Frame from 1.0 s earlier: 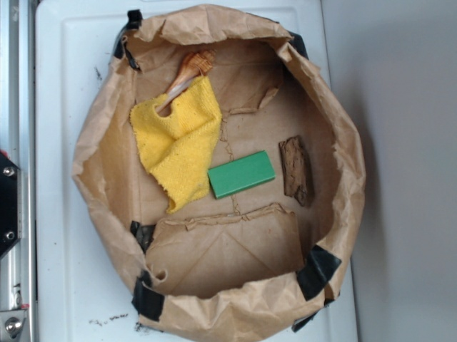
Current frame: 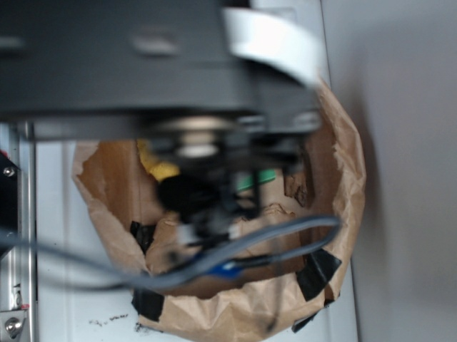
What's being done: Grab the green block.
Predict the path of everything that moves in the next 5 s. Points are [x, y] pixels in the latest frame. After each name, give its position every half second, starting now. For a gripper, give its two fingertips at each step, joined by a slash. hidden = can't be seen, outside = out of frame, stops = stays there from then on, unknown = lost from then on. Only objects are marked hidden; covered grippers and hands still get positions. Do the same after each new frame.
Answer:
green block: [241, 175] hidden [241, 175] [241, 175] [241, 175] [241, 175] [241, 175] [235, 167] hidden hidden [248, 157]
yellow cloth: [179, 141] [179, 141] [179, 141] [179, 141] [179, 141] [179, 141] [179, 141] [167, 149] [166, 150] [176, 149] [176, 149]
robot's right gripper: [152, 135]/[165, 237] [224, 118]/[231, 209] [235, 111]/[238, 189] [229, 120]/[230, 186] [239, 136]/[248, 200] [253, 138]/[272, 199] [250, 140]/[266, 198] [189, 161]/[200, 212] [185, 173]/[190, 198] [208, 157]/[217, 200] [223, 137]/[239, 201]

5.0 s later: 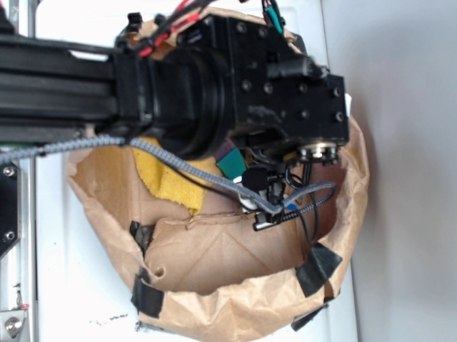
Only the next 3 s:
green block: [248, 157] [248, 157] [248, 157] [248, 157] [235, 157] [230, 158] [233, 129]
yellow cloth: [176, 149] [176, 149] [176, 149] [176, 149] [173, 149] [169, 148] [176, 138]
robot's right gripper: [223, 137]/[239, 201] [221, 134]/[243, 195] [227, 144]/[259, 200] [226, 141]/[256, 193] [218, 151]/[240, 191] [206, 152]/[226, 192] [224, 132]/[247, 181]

